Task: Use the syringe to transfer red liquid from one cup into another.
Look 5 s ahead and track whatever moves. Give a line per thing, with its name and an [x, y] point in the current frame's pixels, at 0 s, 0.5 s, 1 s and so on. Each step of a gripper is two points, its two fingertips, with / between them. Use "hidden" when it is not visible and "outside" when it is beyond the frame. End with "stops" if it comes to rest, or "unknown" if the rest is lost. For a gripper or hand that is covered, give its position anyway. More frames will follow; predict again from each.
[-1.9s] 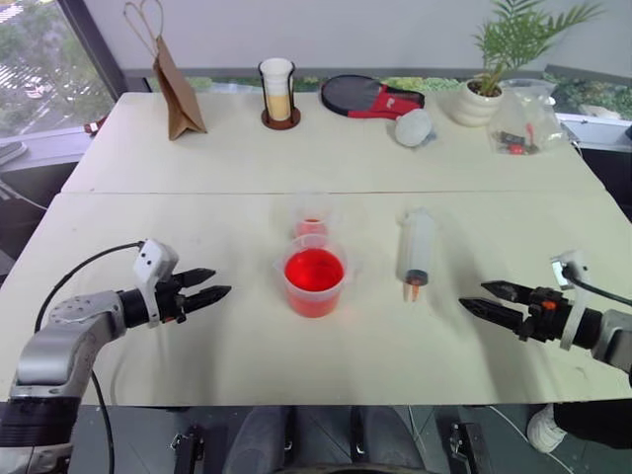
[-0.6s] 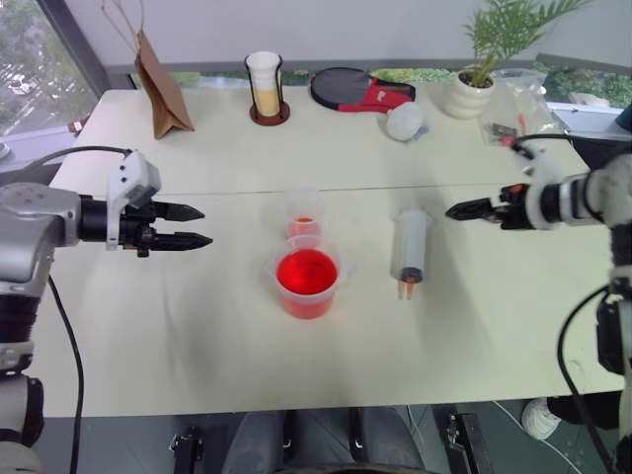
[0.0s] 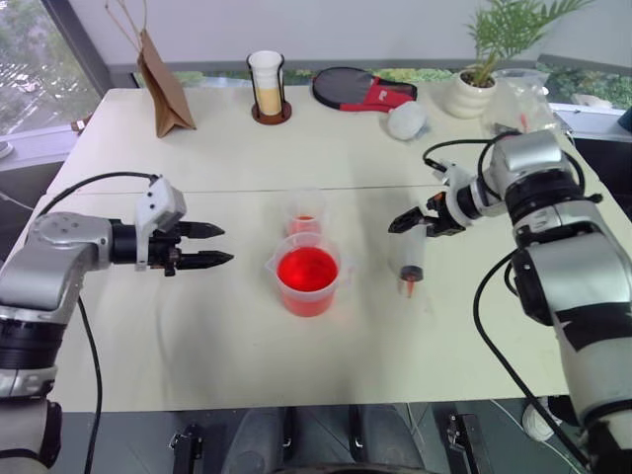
large clear syringe with orange tip: [414, 245] [417, 244] [355, 144] [315, 146] [312, 196] [311, 210] [310, 215] [313, 210] [315, 205] [311, 207] [327, 172]
left gripper: [225, 232]/[234, 257] [223, 227]/[234, 251] [227, 171]/[237, 197] [242, 140]/[250, 167] [275, 111]/[279, 141] [295, 127]/[298, 147] [312, 154]/[316, 160] [318, 147]/[322, 153] [324, 137]/[328, 143] [311, 115]/[316, 147] [260, 137]/[269, 167]
right gripper: [387, 231]/[420, 232] [397, 233]/[413, 227] [338, 135]/[362, 123] [299, 139]/[329, 124] [296, 197]/[323, 176] [295, 212]/[321, 191] [294, 217]/[320, 197] [297, 214]/[323, 194] [299, 210]/[325, 191] [295, 217]/[321, 197] [309, 183]/[338, 165]

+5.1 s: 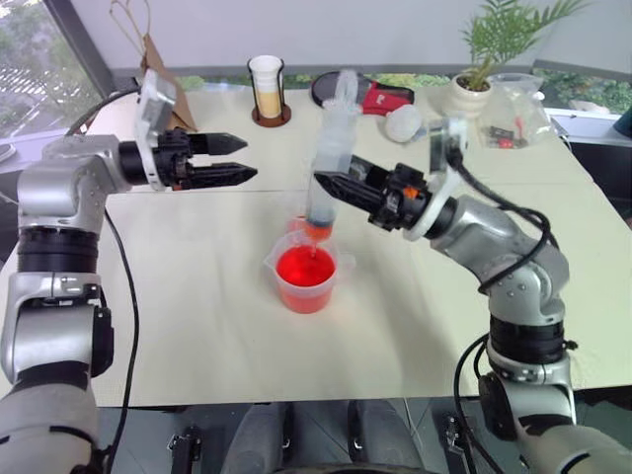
large clear syringe with orange tip: [331, 163] [328, 107] [311, 127] [303, 141] [299, 147] [298, 148] [297, 152] [296, 156] [297, 117] [337, 99] [429, 233]
left gripper: [248, 144]/[258, 172] [243, 124]/[258, 153] [267, 36]/[285, 74] [287, 30]/[302, 72] [294, 51]/[302, 78] [296, 71]/[300, 81] [292, 89]/[296, 96] [290, 98]/[294, 106] [279, 82]/[297, 110] [228, 137]/[244, 158] [253, 188]/[268, 215]
right gripper: [313, 174]/[343, 156] [314, 98]/[342, 85] [297, 125]/[322, 113] [288, 145]/[312, 130] [285, 152]/[309, 135] [285, 153]/[308, 136] [283, 155]/[307, 137] [282, 157]/[306, 139] [284, 116]/[311, 101] [329, 82]/[353, 81] [415, 218]/[436, 223]

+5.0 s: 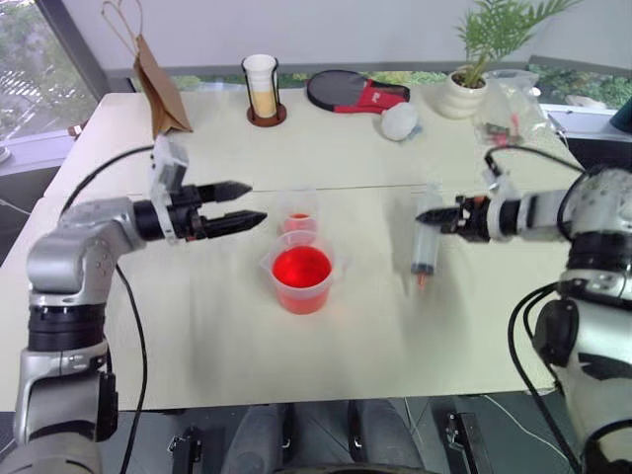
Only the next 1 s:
large clear syringe with orange tip: [429, 233] [419, 249] [413, 252]
left gripper: [253, 188]/[268, 215] [253, 212]/[265, 242] [224, 243]/[241, 266]
right gripper: [415, 218]/[436, 223] [414, 231]/[441, 245] [471, 278]/[493, 276]

